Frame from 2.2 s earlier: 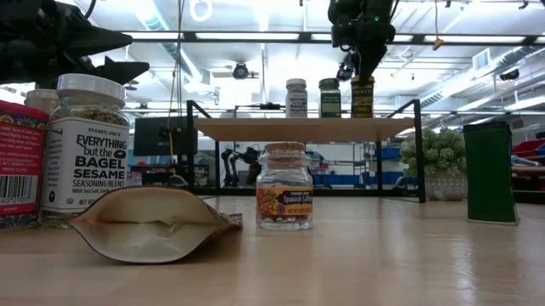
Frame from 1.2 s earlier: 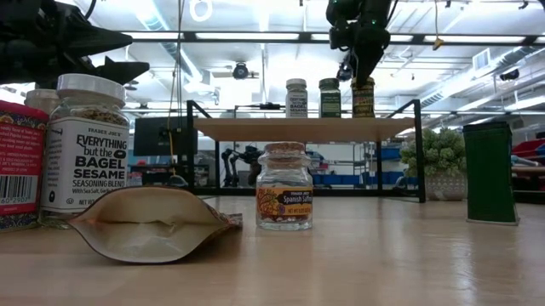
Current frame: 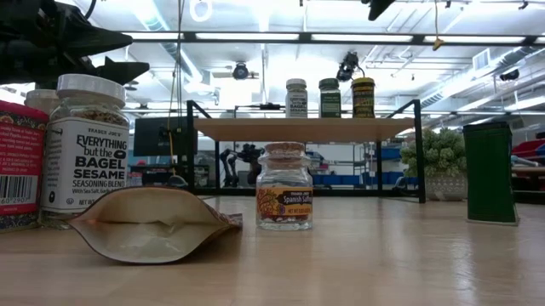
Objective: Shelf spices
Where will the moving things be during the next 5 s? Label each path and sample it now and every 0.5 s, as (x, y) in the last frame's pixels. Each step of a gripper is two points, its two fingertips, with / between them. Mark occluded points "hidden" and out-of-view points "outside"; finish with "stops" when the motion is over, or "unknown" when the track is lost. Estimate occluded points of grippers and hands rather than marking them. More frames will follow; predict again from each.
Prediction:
robot's left gripper: (147, 65)/(130, 40) (147, 65)/(130, 40) (147, 63)/(130, 37) (147, 56)/(135, 32) (139, 38)/(131, 9) (147, 2)/outside (148, 15)/outside (142, 71)/(139, 33) (128, 95)/(131, 64) (105, 92)/(112, 65) (79, 100)/(84, 74)
robot's right gripper: (366, 5)/(373, 20) (437, 31)/(446, 43) outside/(471, 40) (410, 21)/(421, 58) (362, 64)/(377, 83) (353, 81)/(368, 101) (355, 82)/(370, 103) (356, 81)/(370, 103) (356, 81)/(370, 102) (358, 80)/(371, 103) (354, 74)/(367, 98)

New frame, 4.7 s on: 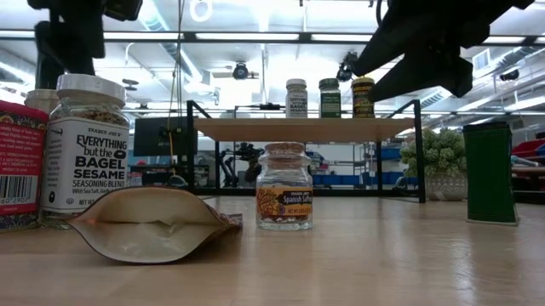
robot's left gripper: (94, 89)/(101, 59) (76, 105)/(81, 80) (70, 106)/(80, 81) (69, 116)/(78, 98) (71, 116)/(80, 98) (72, 111)/(82, 93) (80, 112)/(91, 92) (105, 104)/(112, 69) (116, 101)/(113, 62) (87, 109)/(80, 74) (65, 107)/(53, 70)

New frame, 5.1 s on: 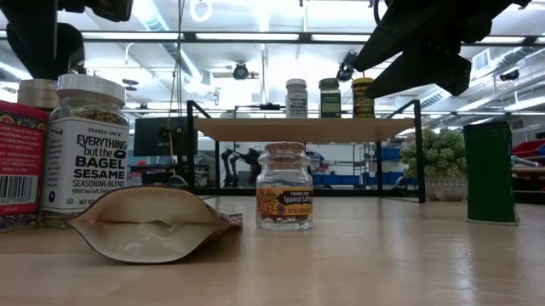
dark-labelled furikake seasoning jar: (41, 151) (41, 151) (59, 153) (58, 153) (58, 153) (58, 153) (66, 151) (69, 151) (83, 136) (133, 112) (183, 87)
white-lidded bagel seasoning jar: (87, 153) (87, 153) (104, 154) stops
robot's left gripper: (63, 105)/(48, 64) (62, 137)/(45, 123) (69, 143)/(57, 139) (77, 142)/(66, 138) (80, 144)/(74, 138) (80, 144)/(75, 138) (83, 143)/(78, 137) (85, 145)/(80, 138) (100, 129)/(92, 119) (148, 71)/(141, 58) (203, 53)/(199, 44)

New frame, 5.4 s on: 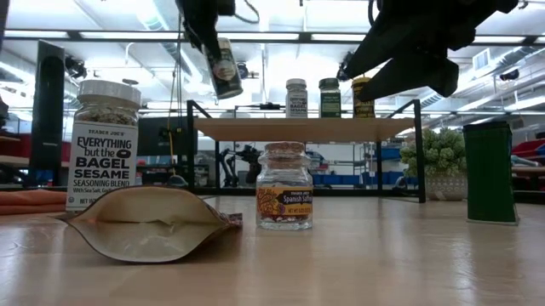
dark-labelled furikake seasoning jar: (223, 68) (227, 84) (230, 91) (227, 98) (227, 101) stops
robot's left gripper: (220, 67)/(220, 59) (234, 85)/(233, 79) (228, 90)/(228, 82) (224, 101)/(224, 93) (227, 101)/(230, 93) (229, 101)/(232, 93) (229, 101)/(231, 93) (228, 101)/(230, 94) (230, 83)/(234, 78) (228, 47)/(232, 32) (194, 39)/(195, 22)
robot's right gripper: (347, 78)/(359, 101) (334, 60)/(347, 88) (330, 45)/(343, 76) (327, 47)/(340, 78) stops

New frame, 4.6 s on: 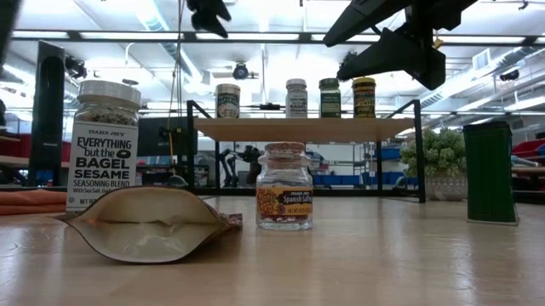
white-lidded bagel seasoning jar: (104, 154) (104, 154) (104, 154) (104, 154) (104, 154) (104, 154) (104, 154) (104, 154) (104, 154) (102, 151) (172, 82)
robot's left gripper: (228, 37)/(231, 21) (178, 41)/(178, 22) (165, 45)/(158, 20) (186, 34)/outside (205, 36)/outside (174, 69)/(169, 35) (149, 98)/(131, 64) (134, 122)/(115, 96) (118, 138)/(93, 120) (125, 133)/(113, 119) (177, 66)/(166, 45)
robot's right gripper: (326, 46)/(339, 77) (324, 46)/(337, 77) (317, 53)/(332, 81) (318, 54)/(332, 82) (335, 39)/(346, 72) (357, 21)/(364, 61) (368, 25)/(373, 64) (371, 26)/(375, 65) (371, 26)/(375, 65) (371, 26)/(375, 65) (377, 22)/(380, 62)

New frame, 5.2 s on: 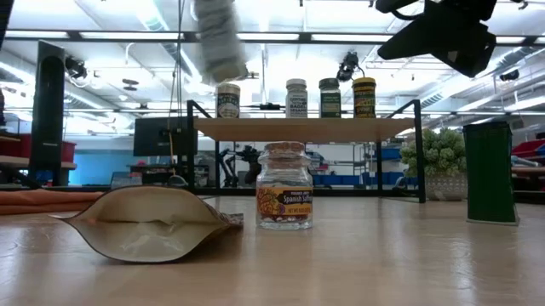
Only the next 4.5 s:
white-lidded bagel seasoning jar: (219, 36) (254, 50) (290, 65) (293, 81) (292, 90) (293, 90) (298, 91) stops
robot's left gripper: (226, 21)/outside (289, 7)/outside (293, 56)/(298, 47) (293, 70)/(296, 63) (289, 82)/(292, 77) (290, 81)/(293, 76) (295, 80)/(300, 74) (296, 79)/(302, 73) (286, 81)/(291, 78) (272, 67)/(277, 59)

